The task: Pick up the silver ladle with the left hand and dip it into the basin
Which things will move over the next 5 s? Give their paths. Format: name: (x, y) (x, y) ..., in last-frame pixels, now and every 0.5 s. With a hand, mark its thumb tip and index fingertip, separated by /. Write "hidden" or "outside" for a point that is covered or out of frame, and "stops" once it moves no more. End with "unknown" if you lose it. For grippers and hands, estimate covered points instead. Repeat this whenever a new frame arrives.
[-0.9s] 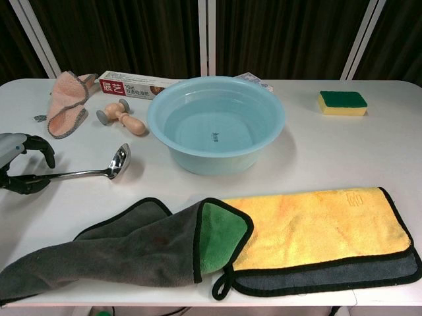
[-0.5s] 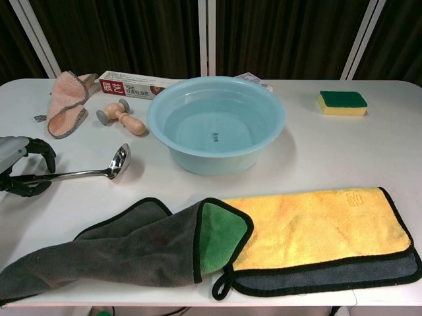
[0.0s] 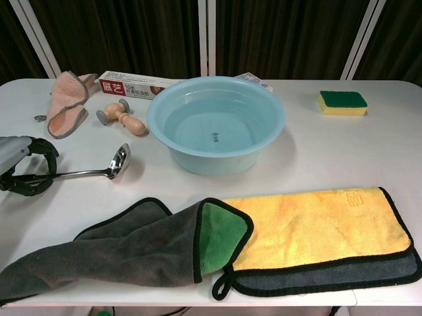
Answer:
silver ladle: (84, 171) (84, 171) (84, 171) (84, 172) (90, 169) (81, 147) (87, 107) (113, 59) (168, 69) (174, 81) (177, 97)
left robot hand: (51, 180)/(53, 174) (53, 178)/(53, 173) (55, 180)/(54, 174) (53, 181)/(54, 175) (53, 173)/(55, 167) (38, 147)/(39, 141) (37, 103)/(39, 96) (65, 49)/(67, 43) (129, 58)/(132, 51) (139, 66)/(142, 58) (147, 81)/(151, 73)

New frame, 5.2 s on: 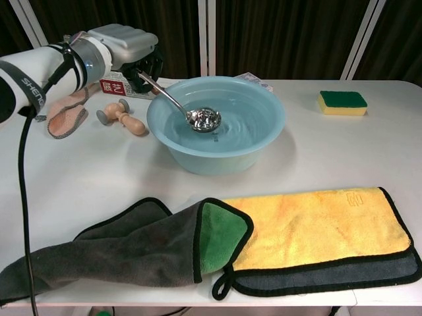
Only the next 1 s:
silver ladle: (179, 103) (181, 111) (187, 98)

